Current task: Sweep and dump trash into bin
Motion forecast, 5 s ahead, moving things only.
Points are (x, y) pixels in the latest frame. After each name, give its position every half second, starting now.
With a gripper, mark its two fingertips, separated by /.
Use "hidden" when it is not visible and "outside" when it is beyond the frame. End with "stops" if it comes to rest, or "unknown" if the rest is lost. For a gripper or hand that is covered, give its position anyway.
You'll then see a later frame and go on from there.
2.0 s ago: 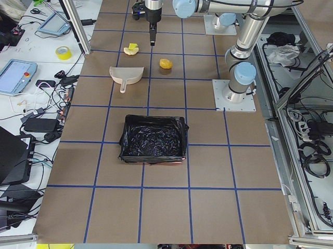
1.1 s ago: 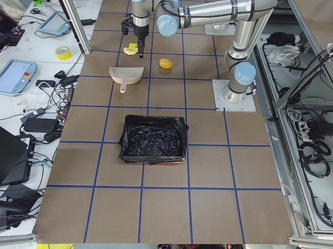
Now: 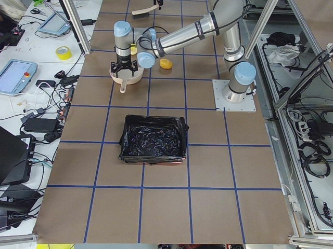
beige hand brush with dark bristles: (144, 11) (145, 13) (144, 13) (144, 13) (142, 15) (140, 24) (137, 32) (137, 37) (136, 42) (136, 45) hidden
yellow sponge piece: (133, 46) hidden hidden hidden hidden hidden hidden hidden hidden (133, 56) (133, 60)
curved pale yellow peel: (131, 51) hidden hidden hidden hidden hidden hidden hidden hidden (129, 60) (128, 63)
robot's left gripper: (117, 81)/(131, 81) (118, 87)/(132, 88) (120, 88)/(129, 88) (122, 89)/(127, 89) (121, 88)/(126, 88) (123, 87)/(127, 88) stops
robot's right gripper: (159, 11)/(154, 6) (157, 10)/(155, 8) (156, 8)/(155, 6) (156, 6)/(155, 4) (155, 15)/(154, 13) (151, 28)/(151, 25) (149, 35)/(149, 32) (149, 39)/(149, 36) (149, 43)/(149, 41) (148, 48)/(148, 46) (145, 56)/(146, 54)

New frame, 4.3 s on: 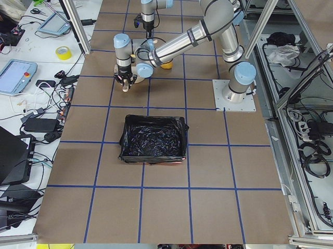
beige dustpan: (131, 75) (131, 75) (131, 75) (131, 75) (130, 74) (131, 75) (134, 76) (144, 77) (155, 78) (163, 79) (164, 79)
beige hand brush with dark bristles: (136, 45) hidden hidden hidden hidden hidden (157, 44) (161, 48) (166, 52) (169, 57) (166, 63)
yellow sponge piece: (133, 55) (133, 59) (133, 63) (133, 68) hidden hidden hidden hidden hidden (159, 75) (160, 75)
curved pale yellow peel: (130, 59) (129, 62) (128, 66) (127, 70) hidden hidden hidden hidden hidden (155, 75) (156, 76)
orange-yellow potato-shaped lump: (165, 64) (165, 64) (165, 64) (165, 64) (165, 64) (165, 64) (165, 64) hidden hidden hidden (168, 75)
robot's left gripper: (124, 88)/(129, 88) (124, 88)/(129, 88) (124, 88)/(129, 88) (124, 88)/(129, 88) (124, 87)/(129, 88) (124, 86)/(129, 87) (131, 89)/(136, 90) (150, 91)/(155, 91) (158, 92)/(163, 92) stops
robot's right gripper: (149, 46)/(149, 44) (145, 54)/(146, 52) (147, 60)/(148, 58) (150, 64)/(151, 62) (153, 66)/(154, 64) (158, 53)/(159, 51) (173, 43)/(173, 41) (185, 47)/(186, 45) (186, 55)/(187, 52) (182, 61)/(183, 58) (180, 67)/(181, 65)

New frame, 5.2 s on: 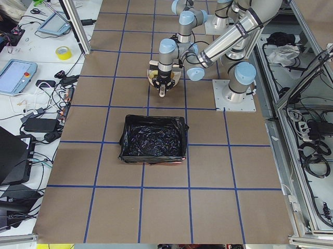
beige dustpan: (164, 79) (163, 79) (158, 79) (150, 80) (142, 82) (148, 106) (154, 131) (158, 144) (154, 143) (144, 133) (143, 132)
beige hand brush with dark bristles: (165, 65) (165, 64) (160, 51) (151, 32) (144, 13) (143, 11) (142, 9) (143, 9) (144, 11) stops
yellow sponge piece: (160, 75) (159, 75) (155, 76) (147, 78) (141, 82) (147, 105) (152, 129) (155, 140) (155, 141) hidden hidden
curved pale yellow peel: (156, 76) (155, 75) (150, 76) (141, 77) (134, 79) (139, 103) (144, 126) (147, 137) (146, 135) (142, 130) hidden
orange-yellow potato-shaped lump: (168, 75) (168, 76) hidden hidden hidden hidden hidden hidden (174, 131) stops
robot's left gripper: (160, 93)/(164, 93) (159, 92)/(164, 93) (157, 91)/(162, 92) (147, 88)/(152, 88) (145, 101)/(151, 100) (156, 131)/(162, 129) (159, 158)/(167, 157) (158, 159)/(167, 158) (143, 146)/(151, 146) (125, 129)/(133, 130) (125, 119)/(132, 120)
robot's right gripper: (180, 69)/(181, 67) (181, 70)/(182, 68) (178, 58)/(179, 56) (168, 35)/(168, 33) (156, 16)/(157, 14) (150, 6)/(150, 4) (151, 6)/(151, 4) (154, 11)/(154, 9) stops

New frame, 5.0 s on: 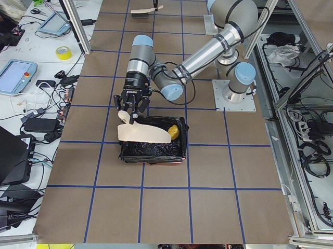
beige dustpan: (143, 132) (123, 113) (110, 95) (109, 85) (117, 82) (125, 79) (130, 78) stops
robot's left gripper: (125, 118)/(133, 119) (108, 103)/(115, 105) (87, 76)/(93, 81) (97, 85)/(103, 88) (112, 92)/(118, 93) (120, 95)/(125, 95) (124, 92)/(129, 93) (124, 92)/(129, 93) (124, 92)/(129, 93) (121, 90)/(132, 91) (122, 74)/(134, 73)
robot's right gripper: (156, 12)/(156, 10) (156, 13)/(156, 11) (156, 13)/(156, 10) (154, 11)/(154, 6) (151, 1)/outside outside (154, 0)/outside outside outside outside outside

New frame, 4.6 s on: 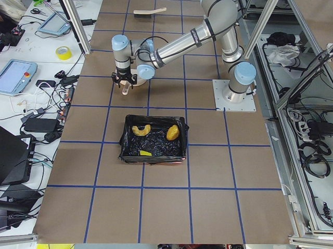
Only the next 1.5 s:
robot's left gripper: (120, 88)/(132, 89) (123, 66)/(135, 63) (140, 47)/(148, 38) (161, 42)/(161, 31)

